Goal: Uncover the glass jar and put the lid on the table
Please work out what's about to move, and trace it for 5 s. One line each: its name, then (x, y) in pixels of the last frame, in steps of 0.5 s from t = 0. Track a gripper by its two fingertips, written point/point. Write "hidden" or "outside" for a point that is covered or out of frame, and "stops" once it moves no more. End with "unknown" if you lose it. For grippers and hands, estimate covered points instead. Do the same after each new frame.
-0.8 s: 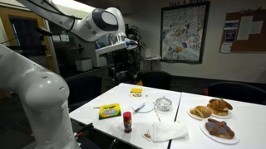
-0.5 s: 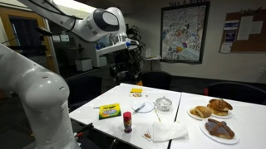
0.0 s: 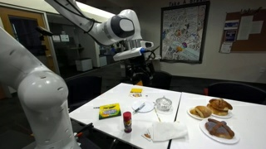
robot gripper: (133, 84)/(150, 83) (145, 87)/(161, 87) (153, 88)/(168, 89) (153, 88)/(168, 89) (155, 89)/(169, 91) (156, 91)/(169, 93) (158, 92)/(170, 95) (158, 95)/(169, 97) (160, 97)/(168, 99) stops

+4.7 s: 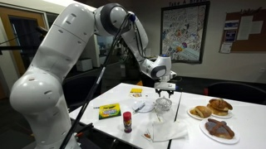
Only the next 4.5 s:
glass jar lid: (164, 101) (164, 101) (164, 101) (153, 100) (142, 99) (132, 99) (129, 99) stops
robot gripper: (160, 97)/(169, 98) (161, 97)/(167, 98) (163, 97)/(165, 97) (152, 96)/(154, 96) (141, 95)/(143, 95) (131, 94)/(133, 94) (128, 95)/(130, 95) (126, 96)/(128, 96) (127, 96)/(132, 95) (128, 96)/(136, 94)

